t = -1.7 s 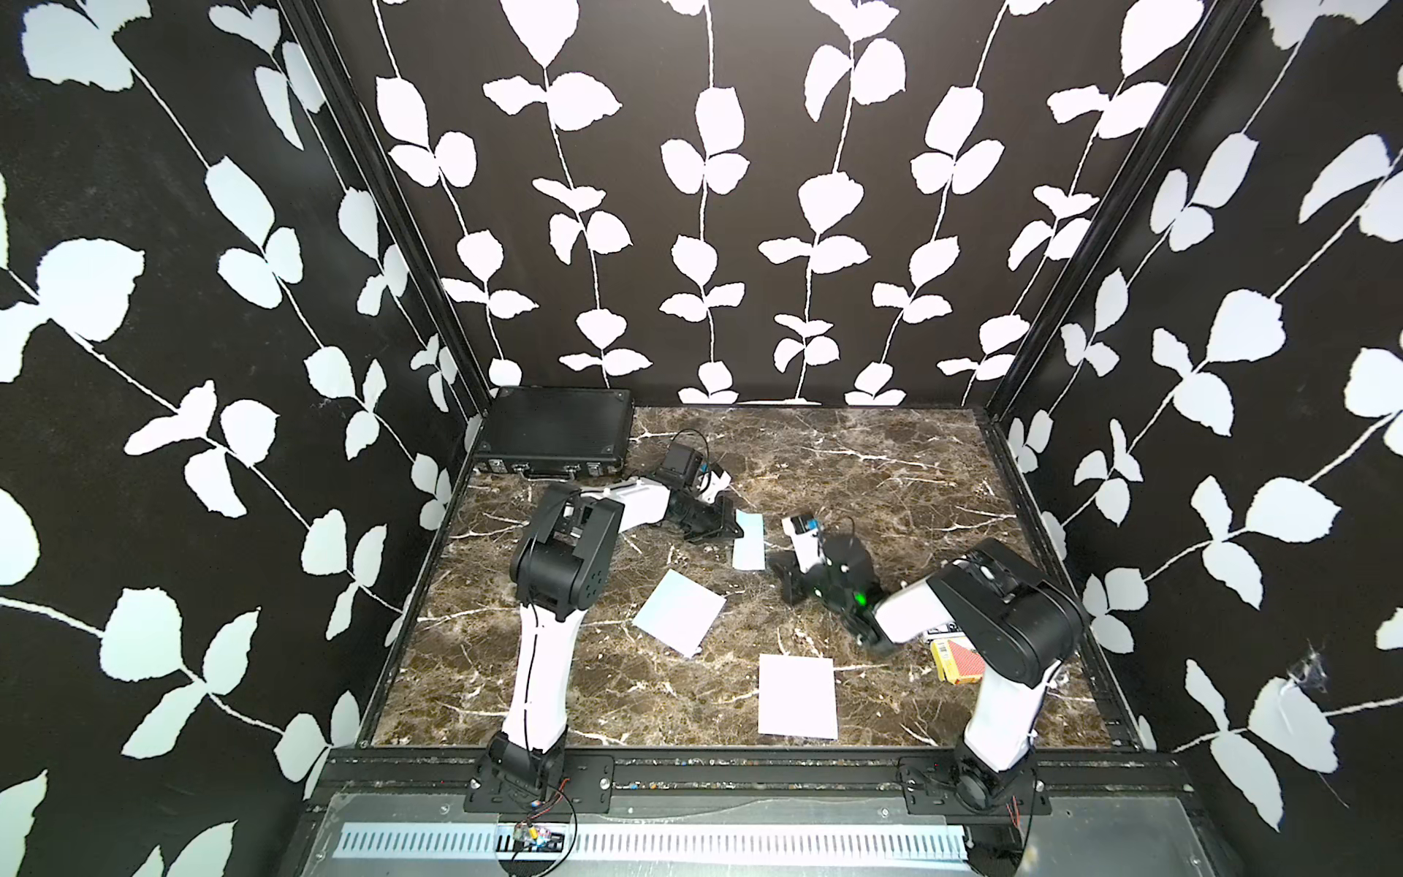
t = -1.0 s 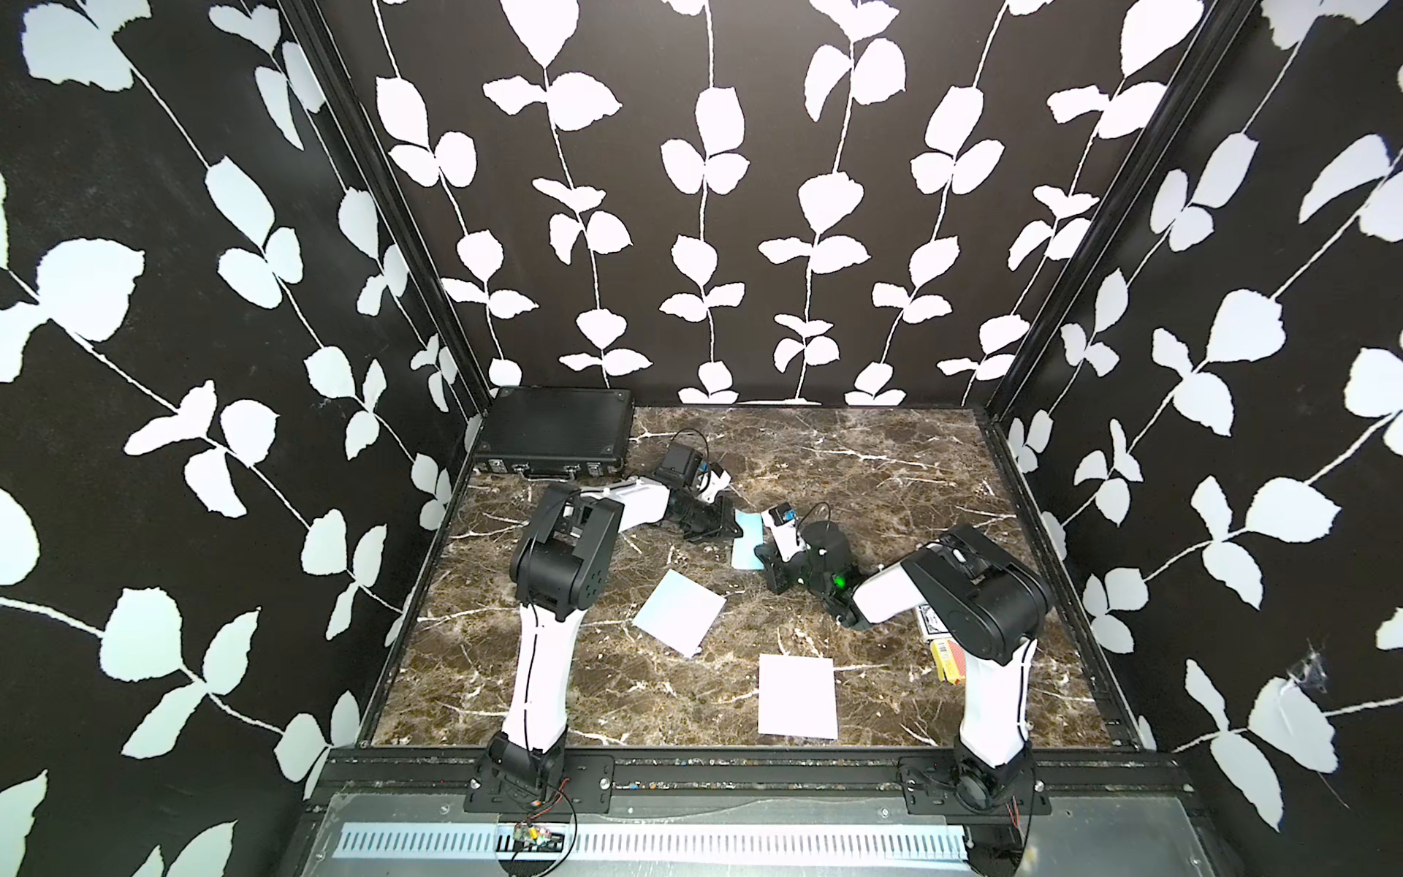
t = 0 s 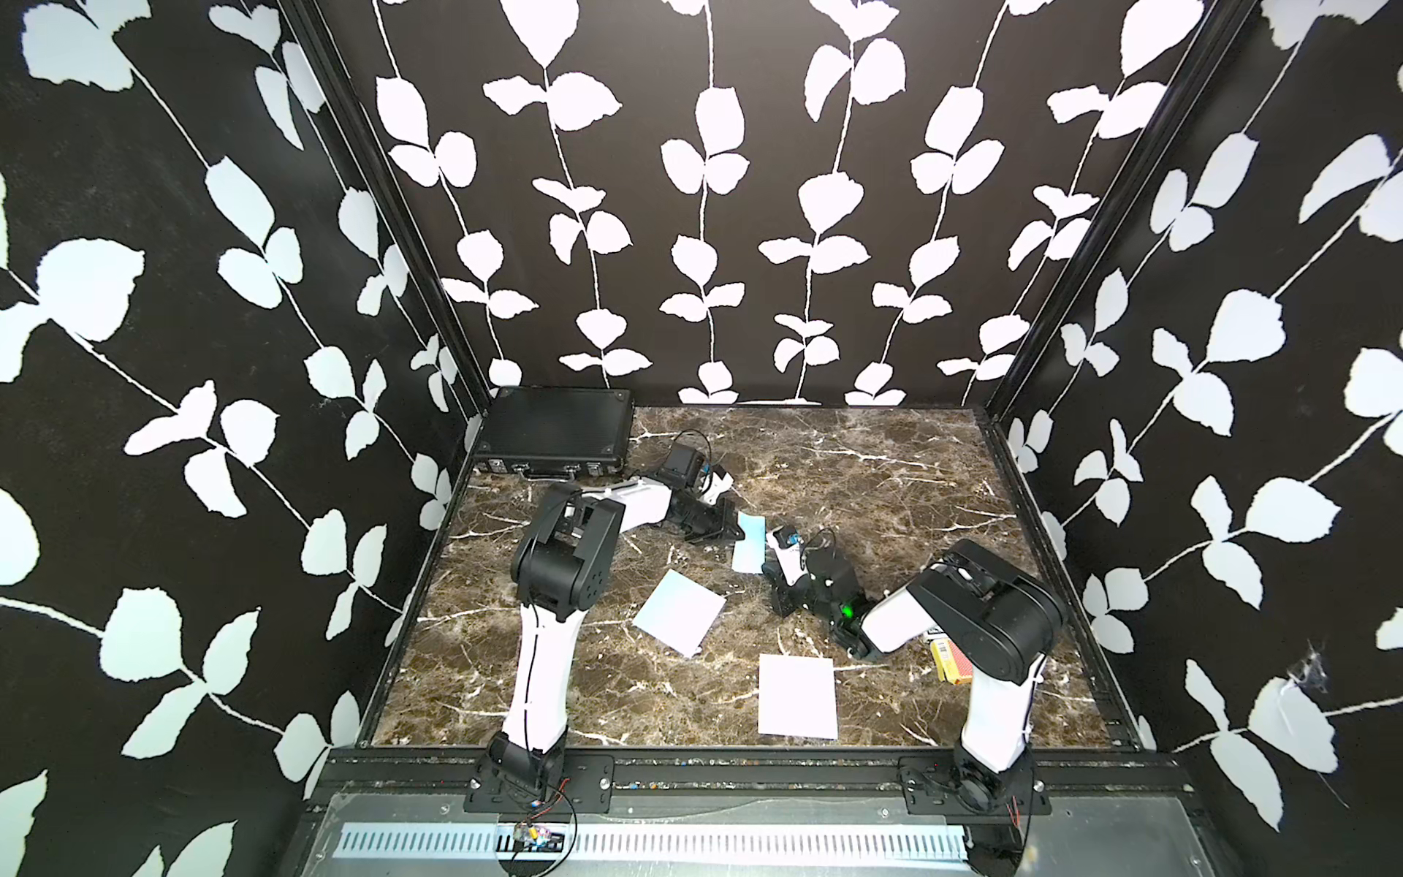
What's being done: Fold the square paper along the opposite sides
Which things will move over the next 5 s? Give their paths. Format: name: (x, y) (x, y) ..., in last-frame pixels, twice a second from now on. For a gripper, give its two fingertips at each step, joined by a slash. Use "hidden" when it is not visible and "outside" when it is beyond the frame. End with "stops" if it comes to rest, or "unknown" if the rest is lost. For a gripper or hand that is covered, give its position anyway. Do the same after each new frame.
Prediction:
turquoise folded paper: (750, 544) (750, 544) (750, 544) (750, 544) (750, 544) (751, 545) (763, 531) (773, 517) stops
robot's left gripper: (743, 535)/(743, 535) (744, 536)/(744, 536) (745, 537)/(745, 537) (745, 537)/(745, 537) (745, 537)/(745, 537) (745, 537)/(745, 537) (759, 526)/(759, 526) (769, 508)/(769, 507) stops
robot's right gripper: (763, 570)/(764, 570) (775, 577)/(775, 577) (754, 516)/(754, 516) (758, 523)/(758, 523) (764, 517)/(764, 517) (773, 514)/(773, 514) (784, 512)/(791, 516) (781, 517)/(787, 526) (781, 520)/(785, 526) (784, 533)/(786, 537) (786, 535)/(786, 536)

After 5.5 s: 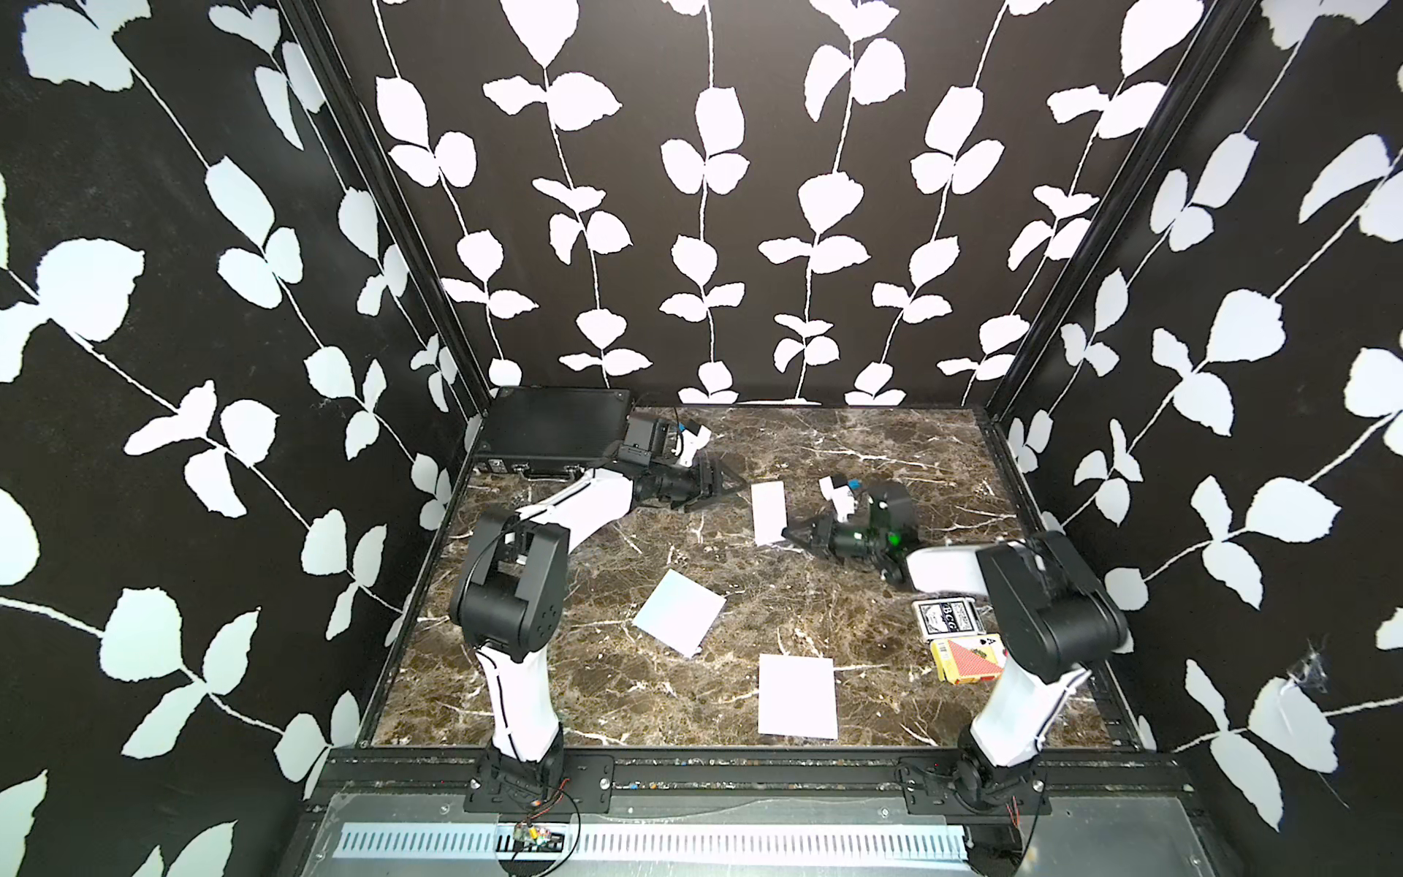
light blue paper: (680, 612) (680, 612) (680, 612) (680, 612) (680, 612) (680, 612) (695, 609) (713, 616) stops
robot's left gripper: (728, 495)/(748, 485) (709, 510)/(741, 498) (705, 511)/(741, 499) (705, 512)/(740, 500) (688, 514)/(726, 502) (607, 578)/(650, 557) (606, 584)/(647, 561) (640, 615)/(679, 594) (667, 619)/(704, 600) (683, 605)/(719, 587) (692, 602)/(709, 594)
robot's right gripper: (784, 532)/(784, 532) (773, 516)/(773, 516) (775, 521)/(778, 522) (780, 523)/(787, 525) (768, 519)/(782, 517) (672, 595)/(687, 572) (702, 583)/(717, 568) (736, 599)/(754, 592) (742, 603)/(757, 604) (726, 615)/(738, 616) (723, 614)/(734, 615)

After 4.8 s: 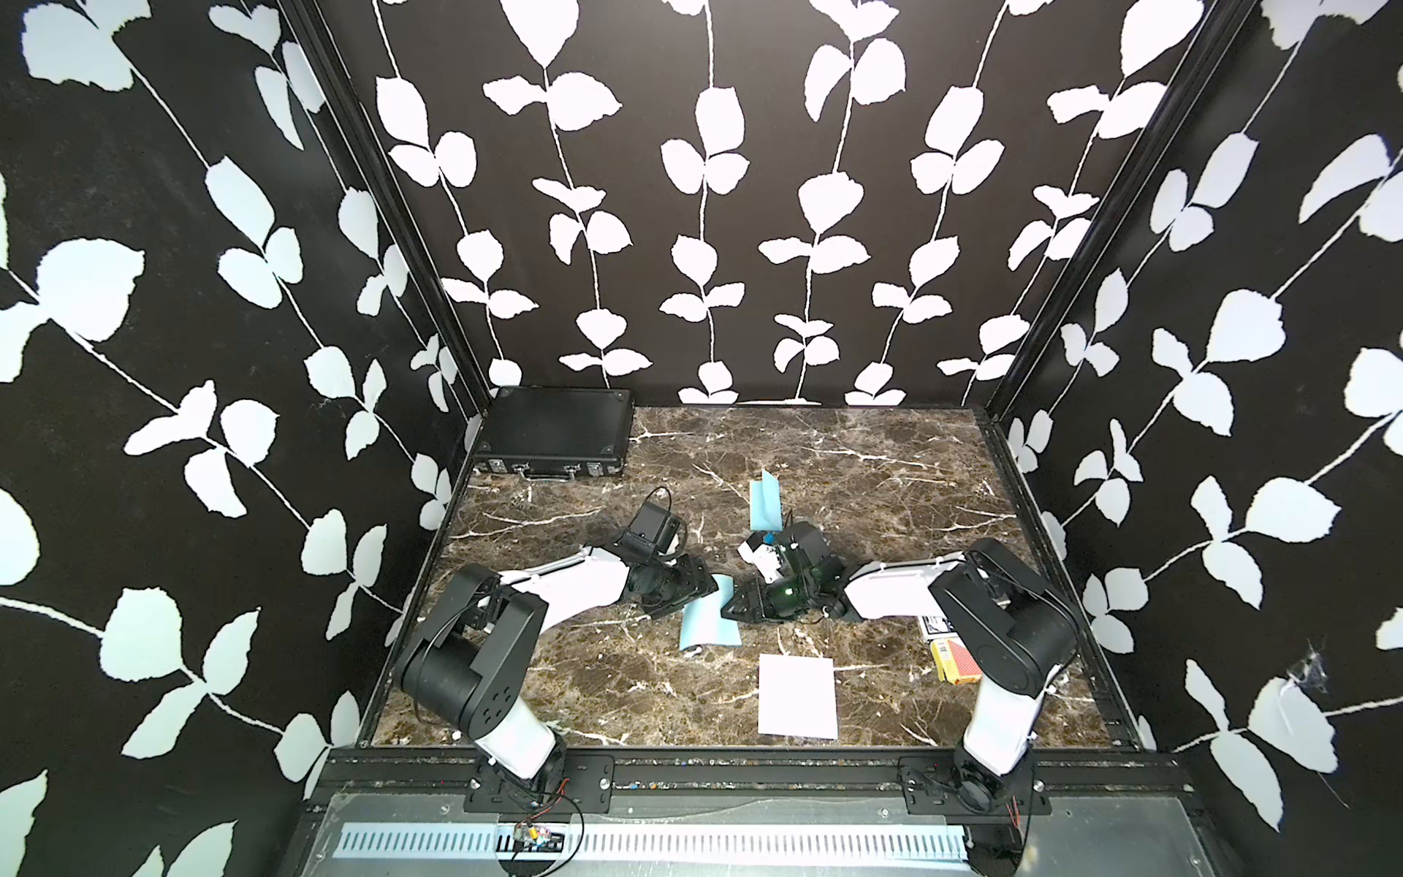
light blue paper: (710, 614) (710, 616) (711, 592) (719, 567) (719, 563) (719, 561) (719, 561) (719, 553) (717, 541) (714, 535) (728, 529)
robot's left gripper: (686, 604)/(718, 587) (695, 602)/(706, 597) (701, 567)/(708, 563) (711, 549)/(717, 546) (711, 547)/(717, 544) (711, 545)/(717, 542) (710, 544)/(716, 541) (701, 547)/(716, 541) (685, 529)/(713, 515) (699, 522)/(712, 515) (705, 523)/(707, 522)
robot's right gripper: (723, 614)/(734, 615) (726, 612)/(738, 613) (731, 567)/(740, 575) (725, 552)/(731, 565) (725, 543)/(726, 548) (726, 542)/(727, 550) (727, 542)/(728, 547) (730, 546)/(730, 547) (731, 520)/(731, 520) (737, 517)/(737, 517) (750, 510)/(750, 510)

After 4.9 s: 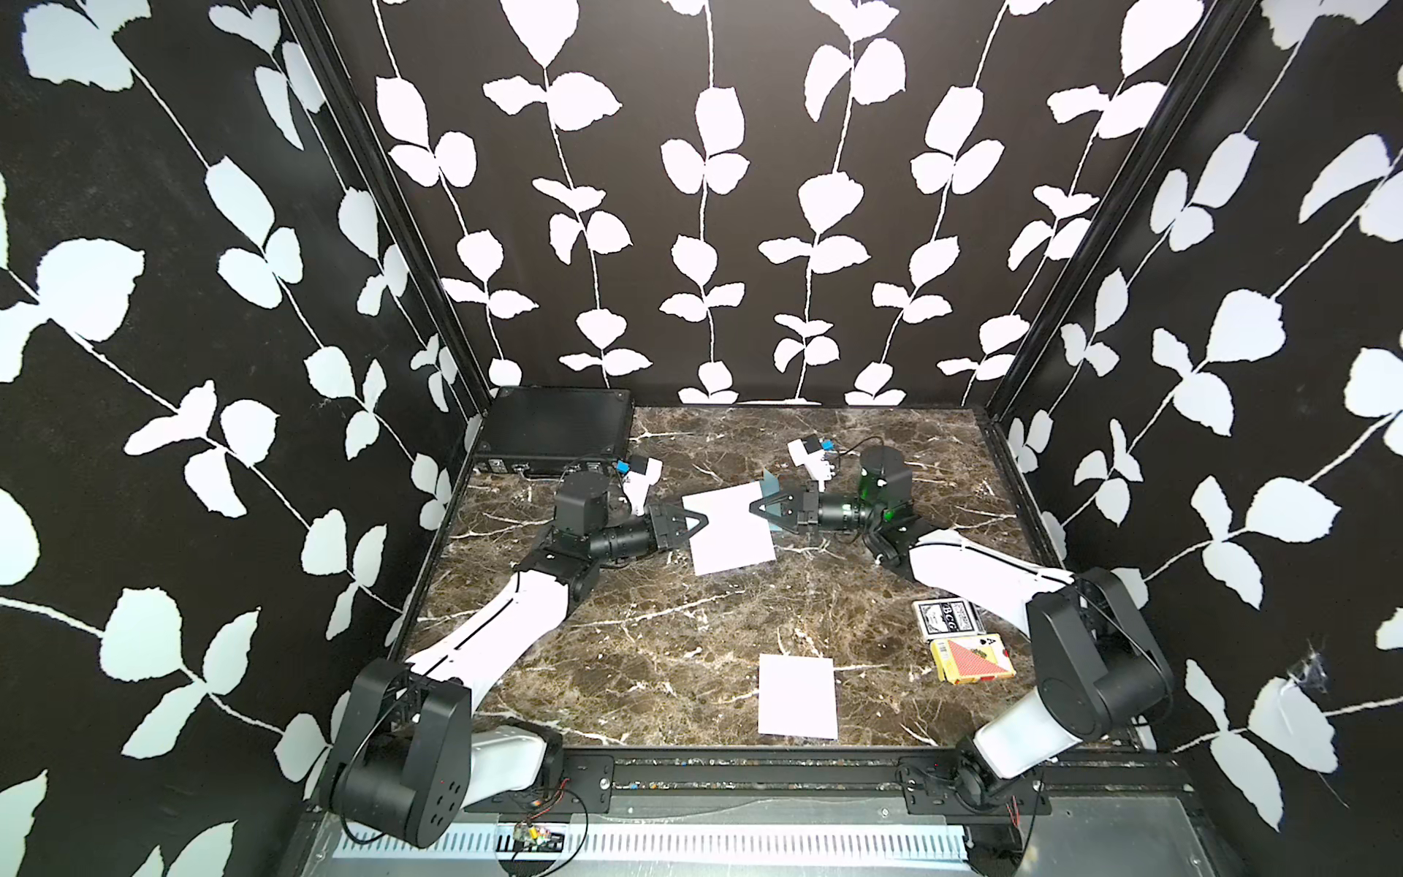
robot's left gripper: (704, 522)/(708, 520) (705, 523)/(706, 523) (706, 507)/(706, 506) (706, 492)/(706, 492) (705, 501)/(705, 501) stops
robot's right gripper: (750, 508)/(750, 508) (751, 515)/(753, 517) (730, 512)/(736, 516) (728, 520)/(731, 526) (752, 506)/(754, 512) (749, 504)/(753, 514) (752, 489)/(755, 500) (761, 507)/(766, 515) (764, 532)/(772, 537) (765, 516)/(772, 521) (726, 541)/(734, 544)

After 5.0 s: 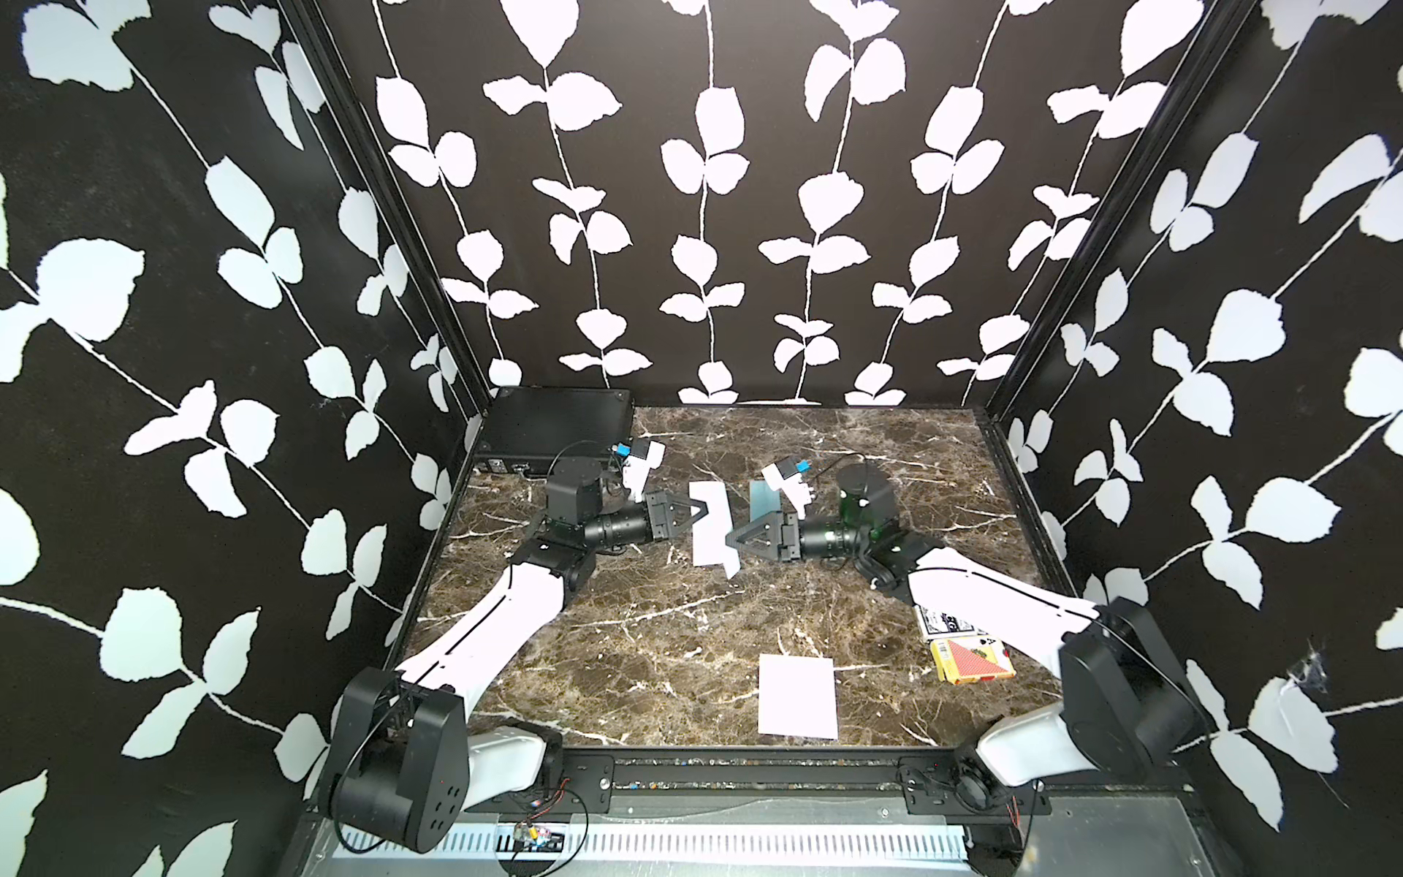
robot's left gripper: (709, 509)/(709, 509) (710, 507)/(710, 507) (710, 506)/(710, 506) (710, 506)/(710, 506) (710, 506)/(710, 506) (709, 507)/(709, 507) (656, 475)/(671, 468) (685, 503)/(700, 501) (697, 504)/(704, 505) stops
robot's right gripper: (726, 541)/(734, 544) (713, 531)/(719, 533) (705, 527)/(707, 529) (705, 526)/(706, 527) (706, 524)/(707, 526) (707, 526)/(707, 526) (711, 522)/(711, 522) (713, 513)/(713, 513) stops

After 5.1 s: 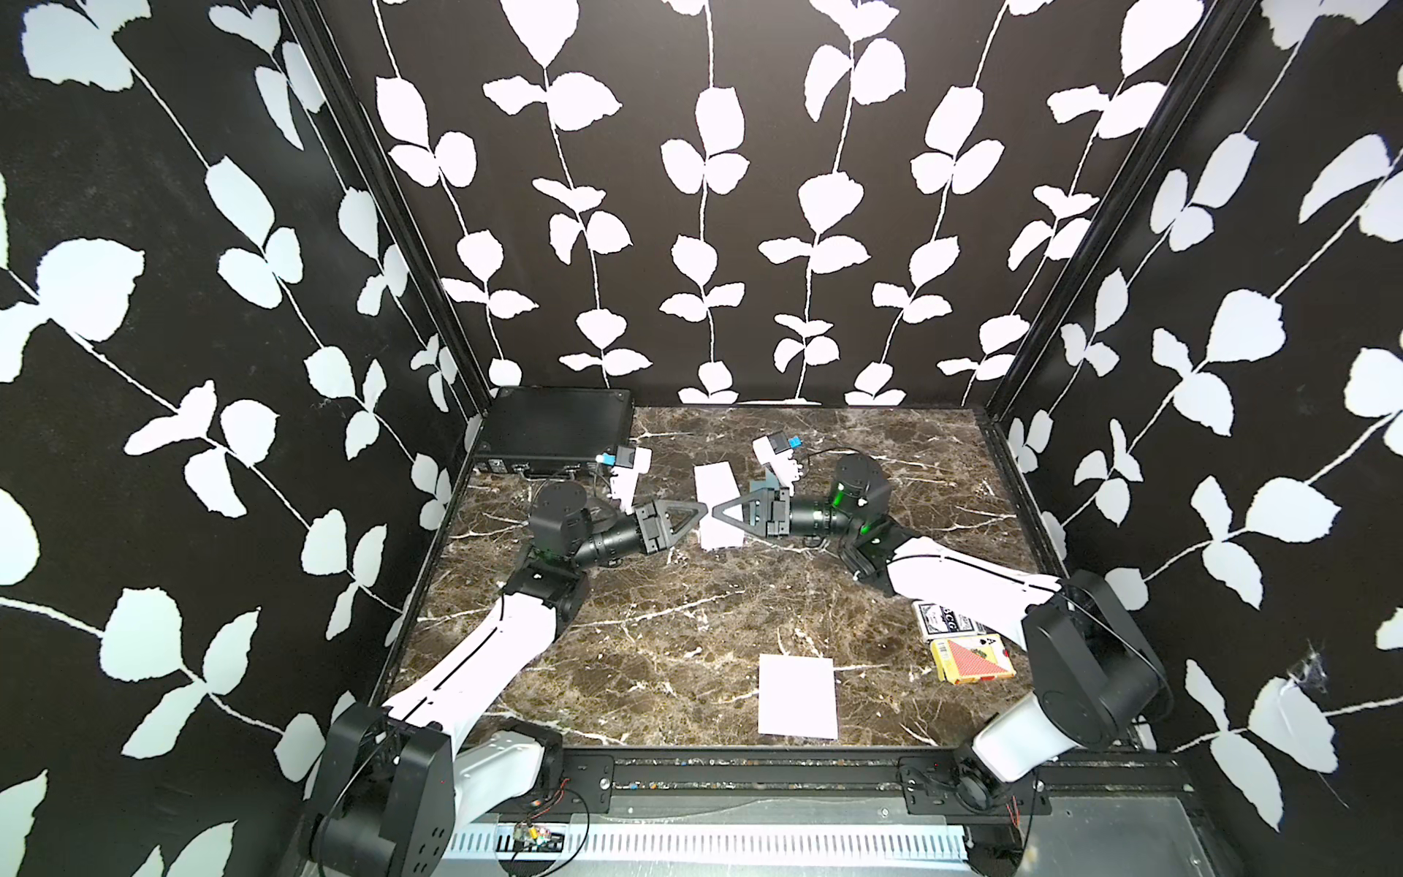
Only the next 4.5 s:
light blue paper: (719, 504) (717, 502) (719, 503) (713, 520) (695, 579) (693, 596) (691, 613) stops
robot's left gripper: (701, 510)/(707, 510) (706, 505)/(707, 505) (709, 505)/(710, 505) (706, 513)/(707, 513) (692, 576)/(693, 576) (685, 603)/(685, 603) stops
robot's right gripper: (714, 511)/(714, 511) (712, 511)/(712, 511) (712, 511)/(712, 512) (722, 511)/(725, 514) (735, 581)/(739, 574) (708, 586)/(710, 583) (686, 595)/(688, 592) (692, 597)/(693, 594) (704, 581)/(706, 579) (692, 609)/(693, 607)

